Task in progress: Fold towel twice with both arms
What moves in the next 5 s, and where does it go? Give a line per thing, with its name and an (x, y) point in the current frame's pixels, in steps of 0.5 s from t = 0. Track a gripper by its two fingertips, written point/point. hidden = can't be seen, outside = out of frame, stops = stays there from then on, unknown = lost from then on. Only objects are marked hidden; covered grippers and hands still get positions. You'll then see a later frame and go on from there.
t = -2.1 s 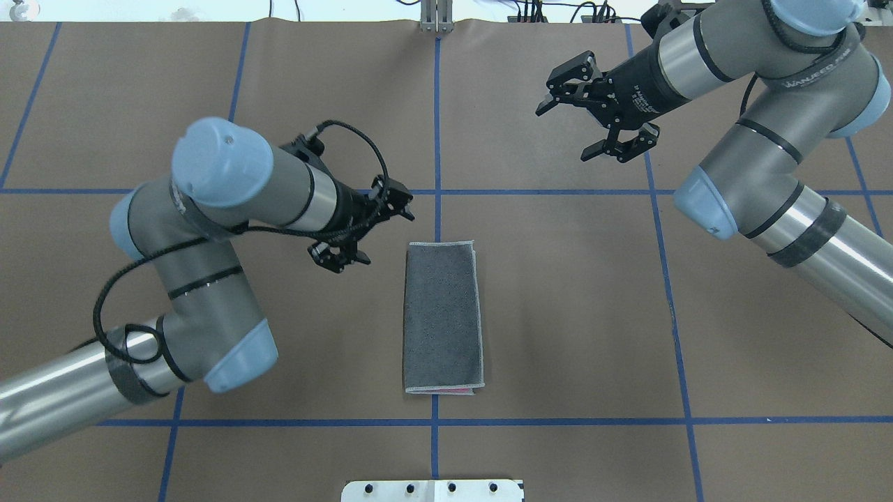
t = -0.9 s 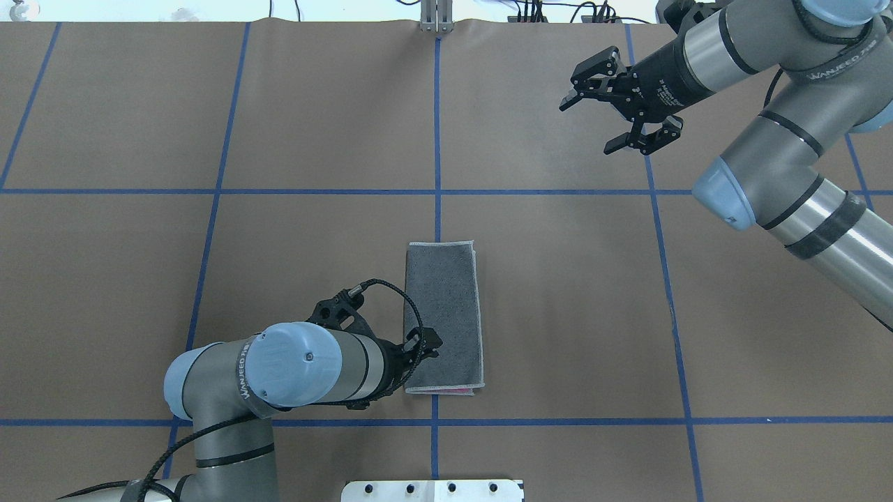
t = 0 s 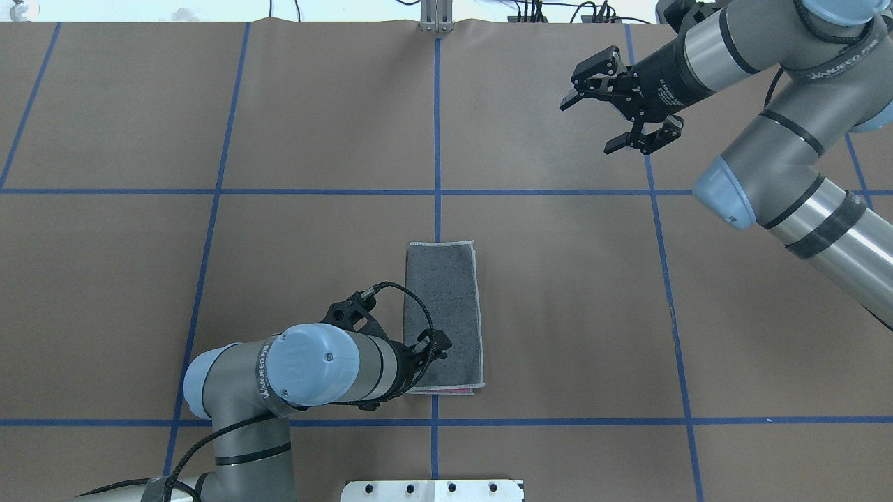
grey and pink towel: (444, 318) (444, 318) (444, 318) (444, 318) (444, 318) (445, 318) (445, 318) (445, 318) (445, 318) (439, 305) (443, 289)
robot's left gripper: (401, 389)/(443, 354) (406, 388)/(444, 357) (405, 388)/(443, 357) (408, 387)/(442, 359) (416, 383)/(439, 364) (421, 381)/(439, 366) (428, 388)/(447, 374) (432, 389)/(446, 378) (442, 382)/(443, 381) (441, 354)/(442, 353) (437, 308)/(438, 308)
robot's right gripper: (563, 109)/(604, 148) (564, 108)/(605, 147) (564, 108)/(605, 148) (564, 108)/(605, 147) (565, 107)/(606, 147) (568, 109)/(609, 147) (571, 112)/(612, 150) (572, 112)/(613, 150) (574, 113)/(614, 151) stops

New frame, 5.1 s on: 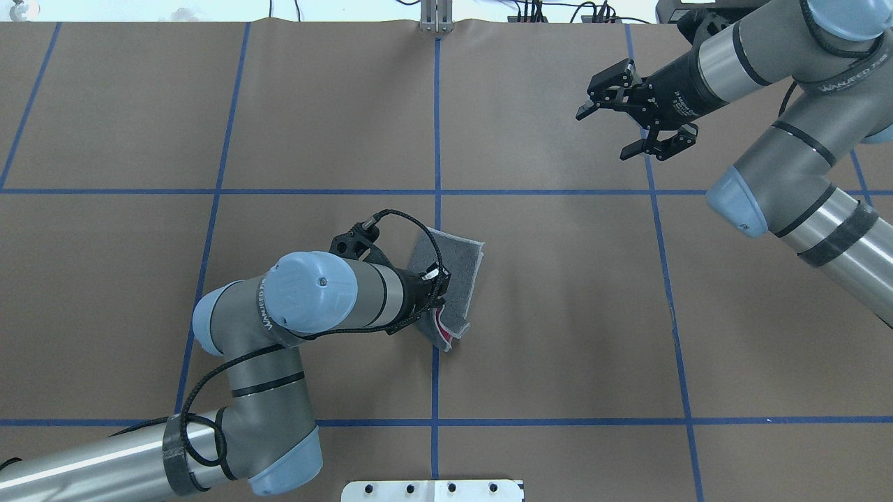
grey and pink towel: (444, 286) (443, 281) (441, 277) (441, 274) (441, 271) stops
robot's left gripper: (440, 300)/(441, 300) (443, 266)/(444, 266) (445, 256)/(446, 255) (447, 250)/(447, 249) (442, 246)/(442, 245) (448, 240)/(449, 239) (432, 238)/(455, 210) (399, 194)/(429, 152) (361, 156)/(392, 114) (337, 138)/(369, 95) (330, 135)/(363, 93)
robot's right gripper: (579, 118)/(620, 154) (580, 119)/(621, 154) (581, 120)/(621, 154) (581, 120)/(622, 154) (582, 121)/(622, 155) (583, 123)/(624, 156) (586, 125)/(626, 158) (559, 142)/(601, 172) (505, 188)/(548, 210) (469, 236)/(513, 242) (471, 249)/(511, 246)

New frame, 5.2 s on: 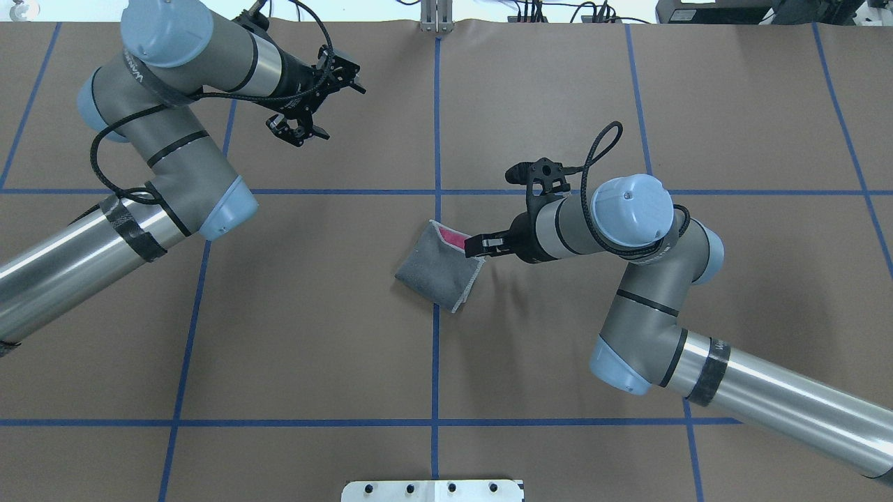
robot's left gripper: (328, 134)/(361, 93) (322, 135)/(356, 94) (320, 134)/(354, 94) (320, 135)/(353, 95) (319, 134)/(353, 94) (318, 132)/(352, 91) (317, 132)/(350, 92) (318, 133)/(351, 93) (317, 133)/(350, 92) (310, 130)/(344, 90) (224, 105)/(264, 74)
robot's right gripper: (468, 251)/(504, 248) (458, 251)/(482, 249) (463, 253)/(479, 251) (468, 252)/(485, 249) (465, 260)/(483, 257) (472, 263)/(472, 263) (474, 253)/(474, 253) (480, 243)/(480, 243) (475, 230)/(487, 229) (446, 205)/(491, 207) (455, 166)/(503, 171)

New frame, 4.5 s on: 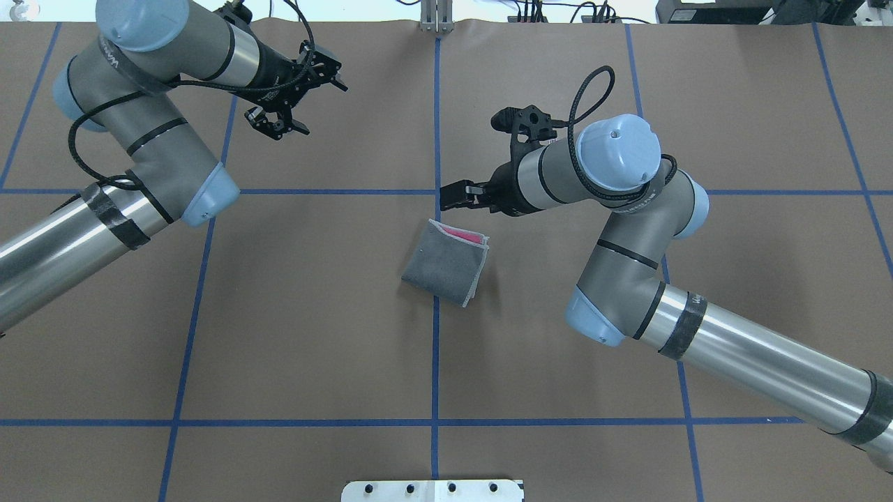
robot's left gripper: (307, 129)/(342, 90) (215, 103)/(255, 73) (61, 79)/(110, 72) outside outside outside outside outside outside stops
robot's right gripper: (444, 204)/(489, 206) (459, 161)/(507, 166) (594, 109)/(643, 105) (783, 91)/(832, 79) outside outside outside outside outside outside outside

